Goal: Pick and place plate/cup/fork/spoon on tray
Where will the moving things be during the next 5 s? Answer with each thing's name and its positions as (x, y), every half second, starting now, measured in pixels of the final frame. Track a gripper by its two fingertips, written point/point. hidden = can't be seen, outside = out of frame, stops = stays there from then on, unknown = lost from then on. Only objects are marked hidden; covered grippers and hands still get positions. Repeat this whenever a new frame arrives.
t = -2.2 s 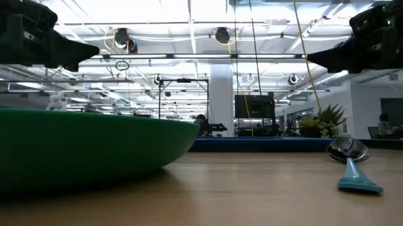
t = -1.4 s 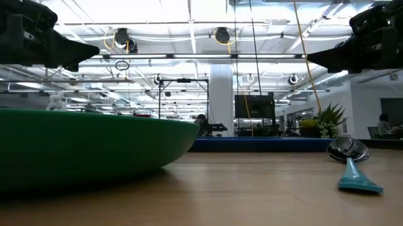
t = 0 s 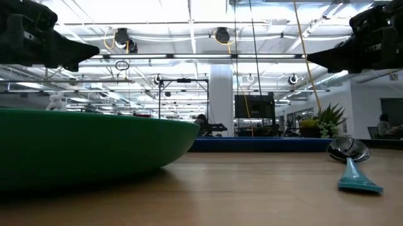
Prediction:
robot's left gripper: (100, 52)/(99, 52) (100, 52)/(99, 51) outside outside outside outside outside outside outside outside outside
robot's right gripper: (310, 59)/(310, 59) (310, 59)/(310, 59) (310, 59)/(310, 59) (310, 58)/(310, 58) (310, 48)/(310, 48) (313, 28)/(313, 28) outside outside outside outside outside

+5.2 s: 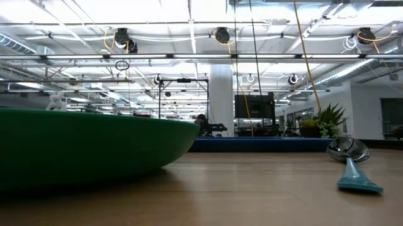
translucent green cup: hidden hidden hidden hidden (286, 39) (273, 70) (254, 87) (261, 99) (264, 106) (266, 110) (269, 114)
robot's right gripper: outside outside outside outside (286, 22)/(286, 22) (271, 50)/(271, 50) (256, 68)/(256, 68) (264, 81)/(264, 81) (269, 90)/(269, 90) (270, 91)/(270, 91) (275, 102)/(275, 102)

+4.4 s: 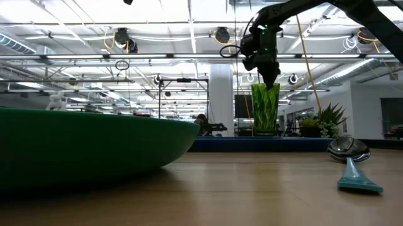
green plate: (72, 148) (72, 148) (72, 148) (72, 148) (72, 148) (72, 148) (72, 148) (72, 148) (72, 148) (72, 148) (62, 108)
translucent green cup: (266, 109) (268, 113) (269, 116) stops
robot's left gripper: outside outside outside outside outside outside outside (107, 49)/(107, 48) (60, 86)/(60, 86) (48, 109)/(52, 110) (42, 143)/(46, 145)
robot's right gripper: (270, 91)/(270, 91) (275, 101)/(275, 101) (272, 102)/(273, 102) (271, 101)/(272, 101) (269, 83)/(272, 84) (270, 51)/(273, 54) (275, 60)/(273, 63) (272, 65)/(268, 68) (275, 59)/(270, 63) stops

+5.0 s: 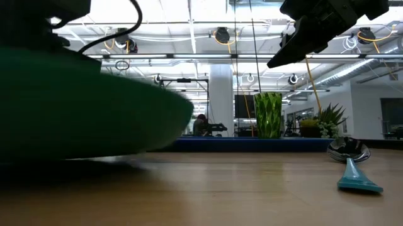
green plate: (62, 108) (67, 146) (98, 144) (128, 132) (174, 93) (215, 74) (233, 96) (238, 120) (241, 127) (244, 132) (243, 134)
robot's left gripper: (42, 143)/(46, 145) (51, 144)/(53, 146) (93, 126)/(94, 126) (126, 104)/(126, 104) (165, 63)/(165, 63) (192, 56)/(192, 56) (206, 89)/(206, 89) (204, 115)/(205, 115) (206, 117)/(208, 116) (205, 118)/(208, 117) (199, 90)/(202, 89)
robot's right gripper: (276, 58)/(271, 63) (276, 58)/(271, 63) (276, 58)/(271, 62) (278, 61)/(272, 64) (288, 73)/(283, 77) (298, 69)/(296, 71) (293, 37)/(291, 37) stops

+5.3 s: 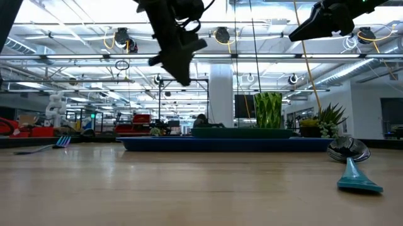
iridescent metal fork: (45, 147) (45, 147) (45, 147) (45, 147) (47, 147) (44, 147) (45, 147) (99, 114) (134, 113) (163, 119) (183, 132)
robot's left gripper: (185, 87)/(187, 86) (144, 110)/(147, 110) (92, 113)/(97, 114) (49, 131)/(55, 132) (47, 144)/(53, 145) (52, 148)/(58, 149) (58, 148)/(60, 148) (97, 123)/(99, 123) (150, 90)/(150, 90) (176, 104)/(177, 104) (183, 131)/(184, 131)
robot's right gripper: (291, 37)/(290, 35) (290, 35)/(290, 34) (285, 21)/(282, 22) (284, 31)/(279, 32) (283, 32)/(279, 33) (282, 30)/(278, 31) (282, 29)/(277, 30) (281, 27)/(277, 28) (283, 31)/(278, 32) (288, 41)/(283, 41) (288, 40)/(284, 41)

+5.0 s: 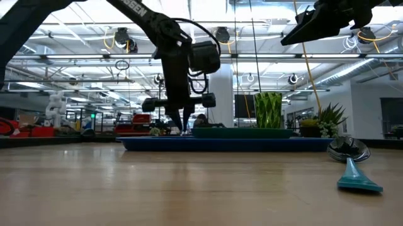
iridescent metal fork: (183, 132) (185, 135) (186, 138) stops
robot's left gripper: (183, 131)/(184, 131) (183, 132)/(184, 132) (183, 138)/(184, 138) (184, 139)/(185, 139) (183, 139)/(186, 139) (182, 132)/(189, 132) (179, 89)/(186, 89) (184, 67)/(190, 67) (191, 62)/(197, 60) (206, 42)/(211, 39) (208, 40)/(214, 37)
robot's right gripper: (288, 40)/(284, 41) (289, 40)/(284, 42) (290, 42)/(285, 43) (290, 41)/(285, 43) (292, 39)/(286, 41) (292, 40)/(287, 42) (301, 35)/(294, 41) (359, 62)/(336, 70) (373, 115)/(334, 114) (358, 141)/(327, 139) (350, 160)/(342, 158)

